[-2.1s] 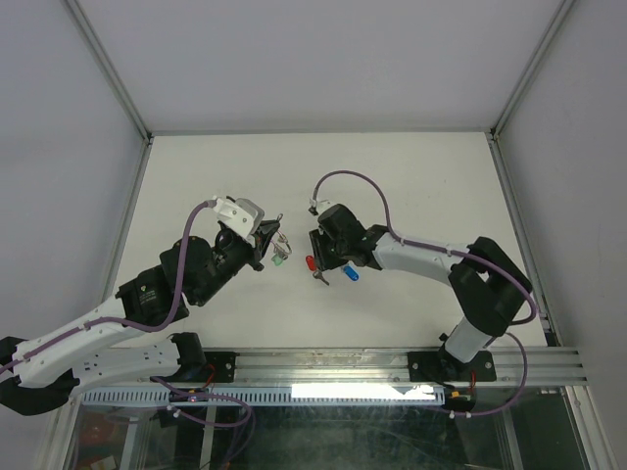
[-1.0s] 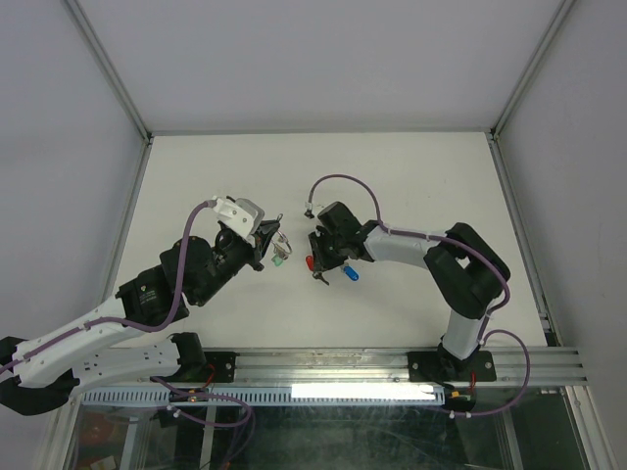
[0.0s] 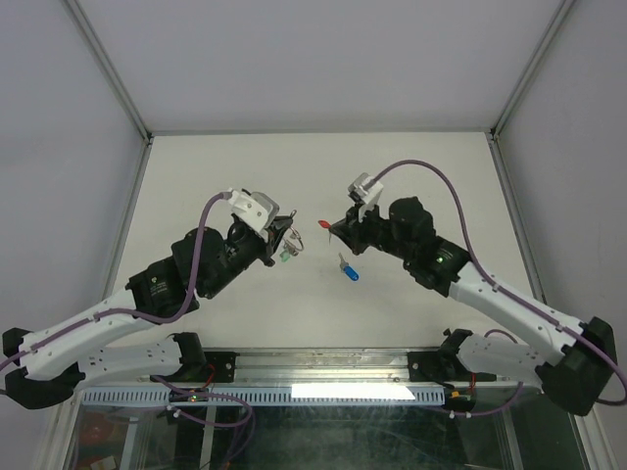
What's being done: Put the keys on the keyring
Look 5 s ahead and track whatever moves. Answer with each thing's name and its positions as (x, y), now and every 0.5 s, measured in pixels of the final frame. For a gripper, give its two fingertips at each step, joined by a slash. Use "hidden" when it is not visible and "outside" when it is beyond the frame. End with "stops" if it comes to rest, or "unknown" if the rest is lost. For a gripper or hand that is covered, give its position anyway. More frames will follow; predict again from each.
keyring with green-tagged key: (293, 241) (296, 240) (298, 239) (305, 239) (305, 239) (301, 239) (293, 235) (282, 236) (280, 238) (284, 238) (286, 238)
red-tagged key: (327, 228) (339, 228) (351, 227) (352, 227) (351, 227) (341, 242) (335, 278) (327, 291) (316, 288) stops
robot's left gripper: (291, 219)/(292, 220) (297, 216)/(299, 218) (298, 216)/(299, 218) (301, 217)/(303, 218) (301, 216)/(303, 217) (302, 216)/(303, 217) (294, 214)/(296, 215) (277, 213)/(279, 214) (277, 216)/(279, 217) stops
robot's right gripper: (329, 227)/(329, 227) (344, 210)/(344, 210) (357, 228)/(357, 228) (357, 230)/(357, 230) (350, 238)/(350, 238) (346, 232)/(346, 232) (334, 267)/(334, 267) (327, 292)/(327, 292) (314, 284)/(319, 282) stops

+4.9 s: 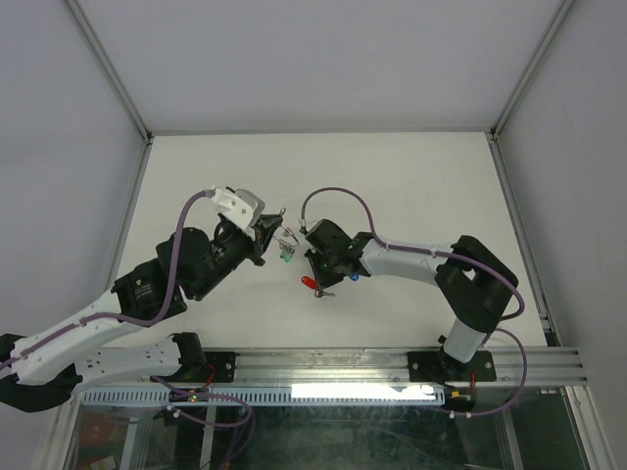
red-tagged key: (316, 288) (316, 288) (316, 288) (317, 284) (320, 264) (326, 270) (322, 284) (315, 294) stops
robot's right gripper: (317, 285)/(319, 285) (316, 286)/(318, 286) (315, 287)/(318, 286) (319, 285)/(319, 285) (327, 251)/(327, 251) (329, 266)/(329, 266) (338, 310)/(338, 310) (321, 297)/(321, 296) (320, 294)/(324, 291) (320, 297)/(325, 293) (321, 299)/(325, 296)

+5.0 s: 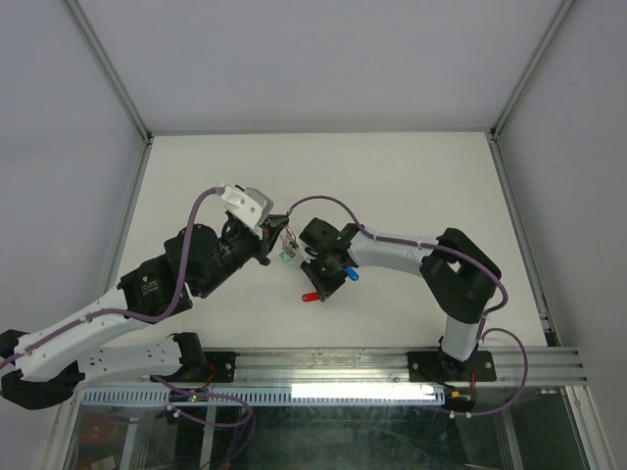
keyring with green-tagged key: (290, 240) (290, 240) (296, 243) (307, 248) (311, 248) (314, 248) (315, 248) (315, 249) (316, 249) stops
red-tagged key: (315, 296) (317, 293) (327, 253) (326, 236) (323, 234) (321, 231) (321, 227) (320, 224) (322, 221) (326, 216) (330, 210)
robot's left gripper: (287, 218)/(289, 219) (287, 218)/(289, 219) (292, 220)/(294, 221) (307, 227)/(308, 228) (316, 229)/(317, 230) (317, 228)/(319, 229) stops
robot's right gripper: (322, 299)/(324, 297) (324, 293)/(324, 293) (334, 252)/(334, 252) (330, 237)/(330, 237) (323, 238)/(323, 238) (324, 234)/(324, 234) (323, 231)/(323, 231) (323, 228)/(323, 228) (323, 227)/(323, 227) (324, 221)/(324, 221) (331, 213)/(331, 213)

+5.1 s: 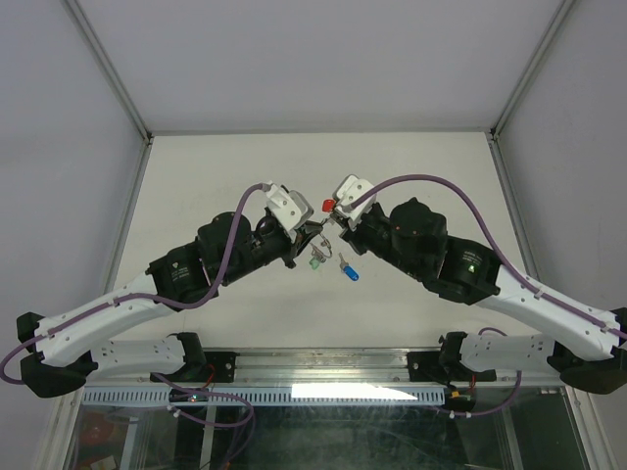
red-tagged key: (330, 210) (327, 214) (323, 218) (322, 222) (321, 226) (322, 225) (322, 223) (323, 224) (324, 227) (326, 230) (330, 232)
robot's right gripper: (332, 213)/(332, 213) (334, 217)/(334, 217) (325, 224)/(325, 224) (323, 224)/(323, 224) (323, 222)/(323, 222) (323, 221)/(323, 221) (324, 217)/(324, 217) (326, 212)/(326, 212) (333, 214)/(333, 214) (329, 229)/(329, 229) (335, 228)/(335, 228)

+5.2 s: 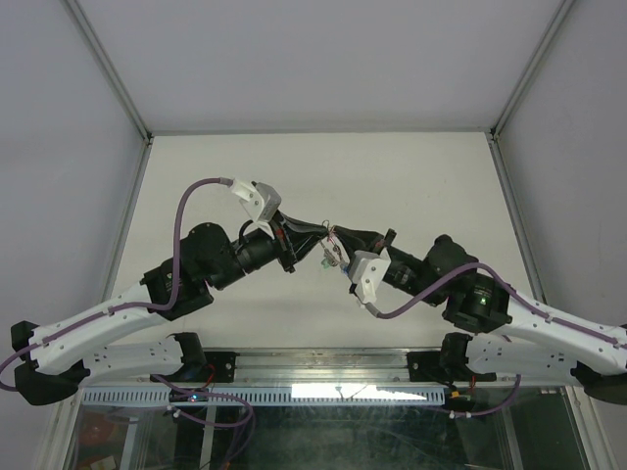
red-tagged key: (332, 233) (334, 228) (336, 224) (342, 225) (350, 227) (351, 258) (349, 297) (348, 304) stops
robot's right gripper: (333, 228)/(333, 228) (332, 227)/(332, 227) (332, 227)/(332, 227) (333, 227)/(333, 227) (350, 225)/(350, 225) (378, 225)/(378, 225) (369, 268)/(375, 266) (362, 234)/(371, 223) (328, 258)/(333, 239) (322, 246)/(328, 229) (315, 244)/(320, 231)

